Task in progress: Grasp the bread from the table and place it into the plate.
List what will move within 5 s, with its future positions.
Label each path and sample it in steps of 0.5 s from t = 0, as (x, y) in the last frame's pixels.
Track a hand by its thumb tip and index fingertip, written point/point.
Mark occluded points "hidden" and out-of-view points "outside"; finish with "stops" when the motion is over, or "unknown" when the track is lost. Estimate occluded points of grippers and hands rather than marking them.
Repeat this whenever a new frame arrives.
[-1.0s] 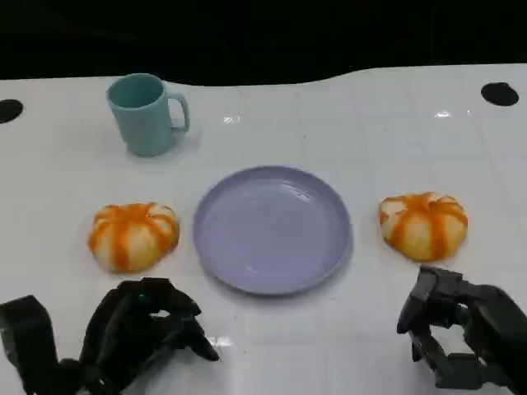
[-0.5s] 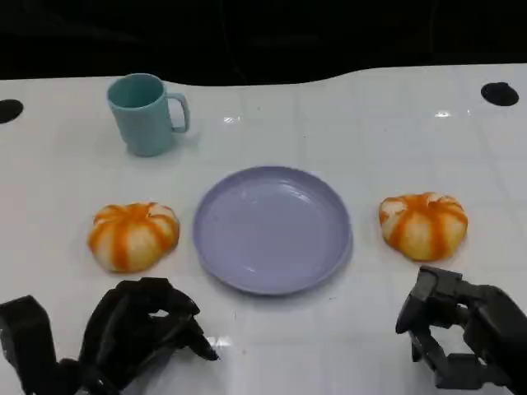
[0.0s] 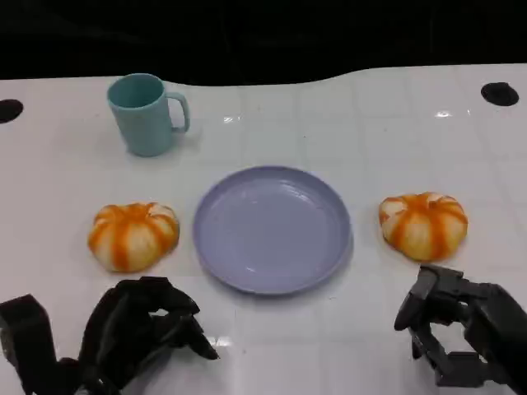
orange striped bread roll: (423, 226) (423, 226) (423, 226) (423, 226) (423, 226) (423, 226) (421, 220) (411, 195) (402, 170) (364, 188) (325, 206)
right robot hand: (411, 324)/(398, 328) (426, 301)/(402, 274) (445, 282)/(410, 214) (437, 276)/(393, 199) (428, 271)/(382, 199) (429, 264)/(390, 204) (426, 253)/(395, 204) (412, 231)/(388, 185) (399, 209)/(381, 166) (364, 225)/(340, 182) (329, 240)/(298, 197)

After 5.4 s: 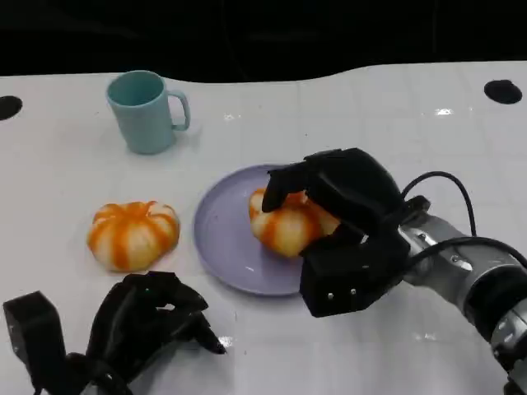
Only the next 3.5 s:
orange striped bread roll: (295, 221) (263, 236) (249, 243) stops
right robot hand: (301, 253)/(265, 210) (280, 241)/(242, 179) (301, 249)/(261, 176) (347, 262)/(314, 194) (393, 282)/(369, 258) (415, 316)/(395, 315) (419, 331)/(401, 337) (415, 331)/(398, 336)

